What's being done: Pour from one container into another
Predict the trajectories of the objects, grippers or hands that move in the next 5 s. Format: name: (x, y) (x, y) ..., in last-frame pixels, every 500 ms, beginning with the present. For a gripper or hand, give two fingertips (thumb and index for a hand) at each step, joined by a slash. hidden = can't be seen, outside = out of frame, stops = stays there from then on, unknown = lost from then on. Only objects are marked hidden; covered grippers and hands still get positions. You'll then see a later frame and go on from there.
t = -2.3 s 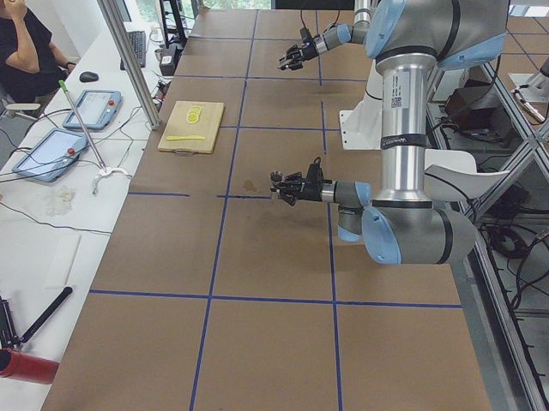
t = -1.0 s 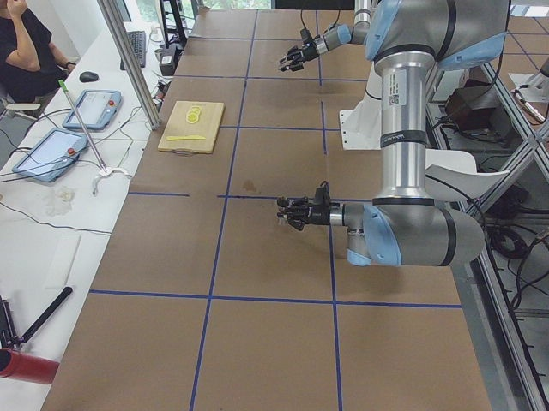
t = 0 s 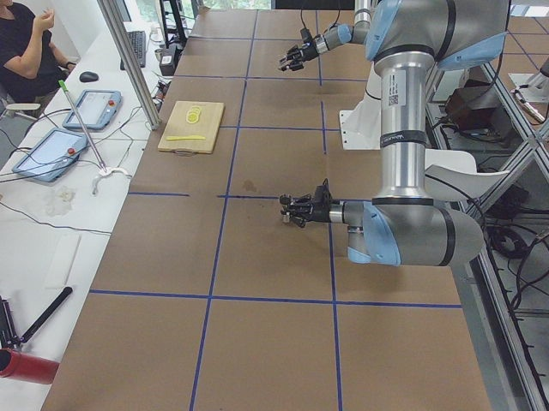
human hand on the left: (45, 12)/(51, 9) (40, 11)/(43, 7) (33, 10)/(35, 5) (23, 7)/(27, 3) (14, 3)/(20, 1) (17, 15)/(23, 15) (34, 44)/(40, 45) (51, 72)/(57, 76) (62, 90)/(67, 95) stops
robot's left gripper: (281, 212)/(283, 207) (282, 212)/(283, 208) (282, 212)/(284, 208) (283, 212)/(284, 208) (283, 212)/(285, 208) (283, 218)/(290, 202) (283, 218)/(290, 199) (284, 216)/(292, 198) (289, 217)/(298, 200) (294, 217)/(304, 199) (301, 221)/(313, 204)

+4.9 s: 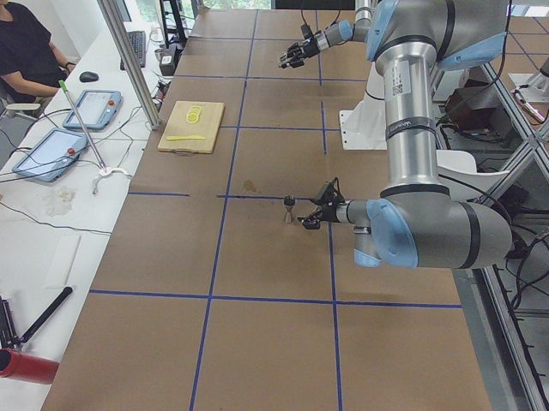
small clear glass beaker: (283, 61) (283, 63) (284, 65) (284, 67) (285, 70) stops
human hand on the left: (62, 90)/(67, 95) (62, 90)/(67, 95) (62, 90)/(67, 95) (62, 90)/(67, 95) (62, 90)/(67, 95) (62, 90)/(67, 95) (62, 90)/(67, 95) (62, 90)/(67, 95) (62, 90)/(67, 95) (59, 86)/(65, 92) (55, 81)/(63, 87)
robot's left gripper: (300, 220)/(312, 203) (304, 236)/(316, 218) (290, 253)/(300, 233) (245, 257)/(257, 237) (211, 259)/(227, 238) (211, 274)/(226, 250) (214, 275)/(228, 251) stops
robot's right gripper: (274, 63)/(273, 57) (274, 63)/(273, 57) (274, 65)/(272, 59) (273, 69)/(273, 64) (273, 74)/(273, 69) (273, 76)/(273, 72) (274, 78)/(274, 73) stops

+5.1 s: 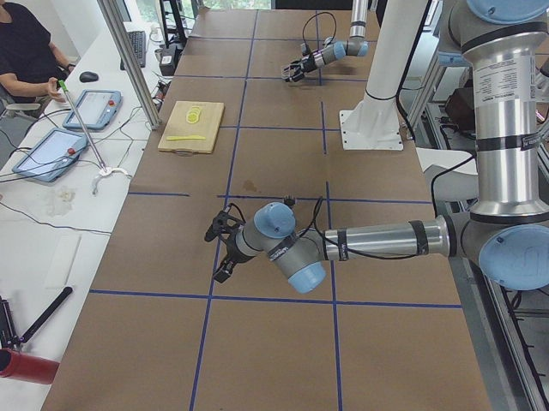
human hand on the right: (70, 71)/(75, 69) outside outside outside outside outside outside (75, 66)/(81, 62) (83, 55)/(91, 49) (91, 43)/(102, 36) outside
robot's left gripper: (216, 275)/(230, 251) (216, 275)/(230, 251) (216, 274)/(230, 249) (217, 276)/(230, 251) (219, 281)/(232, 256) (226, 283)/(238, 257) (232, 289)/(246, 263) (244, 289)/(254, 262) (257, 298)/(268, 270) (253, 283)/(263, 255) (245, 286)/(254, 257)
robot's right gripper: (277, 79)/(276, 71) (278, 79)/(276, 70) (287, 78)/(285, 70) (296, 70)/(292, 63) (292, 63)/(289, 54) (282, 49)/(279, 40) (273, 29)/(269, 22) (272, 15)/(268, 10) stops

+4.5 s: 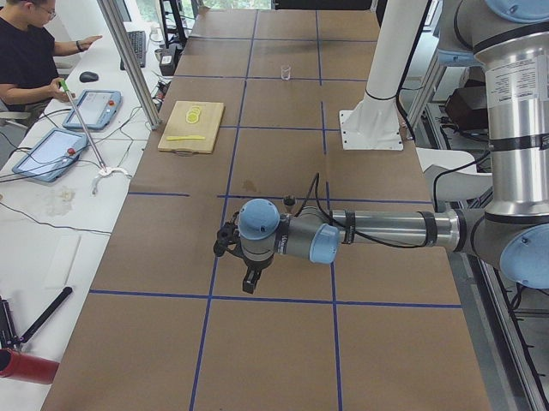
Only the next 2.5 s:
robot's left gripper: (253, 283)/(263, 254) (245, 286)/(253, 257) (242, 290)/(249, 260) (245, 290)/(247, 260) (244, 289)/(247, 259) (240, 288)/(243, 258)

